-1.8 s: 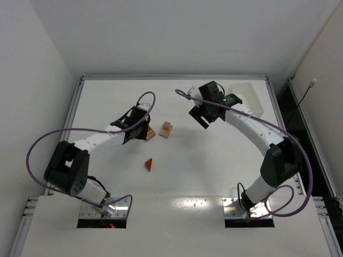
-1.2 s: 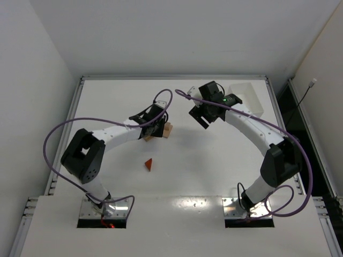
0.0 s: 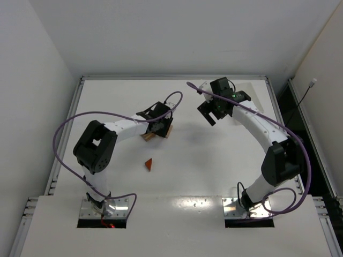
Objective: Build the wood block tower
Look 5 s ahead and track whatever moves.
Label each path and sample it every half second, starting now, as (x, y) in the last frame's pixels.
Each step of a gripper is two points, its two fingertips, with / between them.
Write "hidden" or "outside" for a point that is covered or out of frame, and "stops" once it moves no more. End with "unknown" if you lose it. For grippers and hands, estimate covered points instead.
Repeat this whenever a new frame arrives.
robot's left gripper: (162, 133)/(165, 134) (162, 130)/(165, 132) (162, 131)/(166, 132) (165, 128)/(168, 129) (162, 130)/(168, 132) (154, 127)/(168, 131) (144, 103)/(146, 103) (126, 106)/(137, 106) (124, 108)/(136, 107) stops
robot's right gripper: (211, 120)/(224, 109) (211, 121)/(223, 110) (210, 121)/(223, 110) (210, 122)/(222, 110) (210, 122)/(222, 111) (207, 117)/(220, 106) (198, 102)/(198, 102) (186, 112)/(187, 110) (175, 120)/(176, 117) (170, 121)/(171, 119) (169, 123)/(170, 121)

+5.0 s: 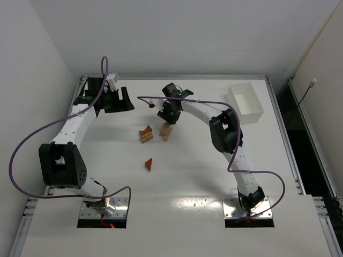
striped wood block: (146, 137) (146, 137) (146, 137) (146, 137) (146, 137) (146, 137) (147, 138) (148, 140) (151, 129) (158, 126) (152, 127)
robot's left gripper: (122, 109)/(134, 108) (123, 111)/(134, 110) (132, 124)/(138, 125) (142, 140)/(147, 144) (145, 131)/(150, 136) (149, 134)/(153, 140) (151, 137)/(154, 141) (150, 141)/(152, 142) (151, 128)/(154, 130) (161, 122)/(164, 124) (151, 125)/(155, 127)
robot's right gripper: (169, 124)/(170, 121) (172, 126)/(173, 123) (183, 99)/(186, 94) (201, 94)/(211, 86) (203, 103)/(213, 94) (204, 103)/(215, 95) (206, 103)/(216, 95) (207, 104)/(217, 96) (208, 110)/(218, 103) (212, 109)/(223, 103) (213, 111)/(225, 104)

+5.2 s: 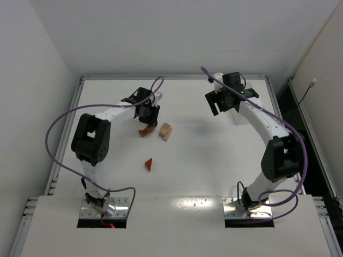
striped wood block: (151, 126) (151, 123) (150, 121) (152, 125) (158, 133) (157, 137) (154, 138) (152, 137) (153, 136) (156, 137) (159, 139)
red-brown arch block: (145, 132) (144, 132) (144, 132) (143, 135) (142, 140) (142, 141) (141, 141) stops
robot's left gripper: (153, 124)/(156, 125) (154, 123)/(157, 123) (151, 112)/(154, 112) (153, 124)/(155, 125) (158, 134)/(160, 134) (157, 137)/(159, 137) (156, 139)/(158, 138) (151, 136)/(153, 135) (153, 135)/(155, 135) (157, 136)/(159, 136) (160, 139)/(162, 139)
robot's right gripper: (213, 111)/(224, 105) (212, 111)/(224, 105) (212, 112)/(223, 105) (212, 112)/(223, 106) (211, 117)/(222, 110) stops

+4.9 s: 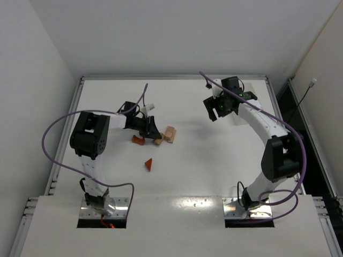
striped wood block: (159, 139) (160, 140) (158, 140) (148, 135) (152, 128) (160, 127) (165, 130) (168, 131) (170, 131) stops
robot's left gripper: (160, 139)/(161, 139) (161, 140)/(163, 139) (162, 140)/(164, 140) (144, 134)/(147, 134) (149, 127)/(153, 127) (163, 124)/(167, 124) (165, 129)/(169, 129) (169, 130)/(172, 130) (171, 129)/(174, 130) stops
robot's right gripper: (210, 117)/(221, 111) (210, 117)/(221, 111) (210, 117)/(221, 111) (211, 117)/(223, 111) (213, 120)/(224, 115) (212, 127)/(222, 121) stops

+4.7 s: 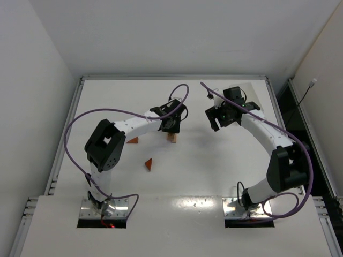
robot's left gripper: (172, 131)/(176, 131) (171, 130)/(175, 131) (172, 130)/(176, 130) (167, 130)/(181, 131) (155, 106)/(174, 107) (114, 112)/(133, 109) (113, 112)/(132, 109) (114, 112)/(133, 109) (115, 112)/(134, 109) stops
robot's right gripper: (212, 127)/(223, 121) (212, 128)/(223, 122) (212, 128)/(223, 122) (212, 128)/(223, 122) (212, 128)/(226, 123) (196, 125)/(210, 121) (184, 126)/(198, 121) (178, 129)/(192, 124) stops

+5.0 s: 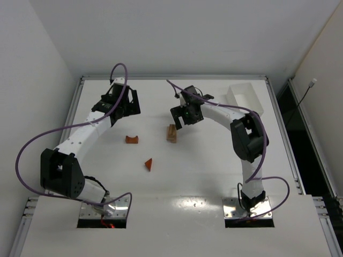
robot's left gripper: (117, 112)/(136, 109) (117, 112)/(136, 109) (117, 112)/(136, 109) (118, 113)/(136, 109) (118, 113)/(137, 110) (119, 113)/(137, 110) (126, 117)/(133, 118) (132, 133)/(139, 133) (125, 138)/(139, 137) (127, 144)/(141, 143) (128, 142)/(141, 141)
robot's right gripper: (177, 129)/(190, 124) (177, 129)/(190, 124) (179, 133)/(192, 128) (177, 134)/(190, 129) (176, 135)/(189, 130) (178, 134)/(192, 129) (196, 115)/(211, 108) (207, 115)/(223, 107) stops

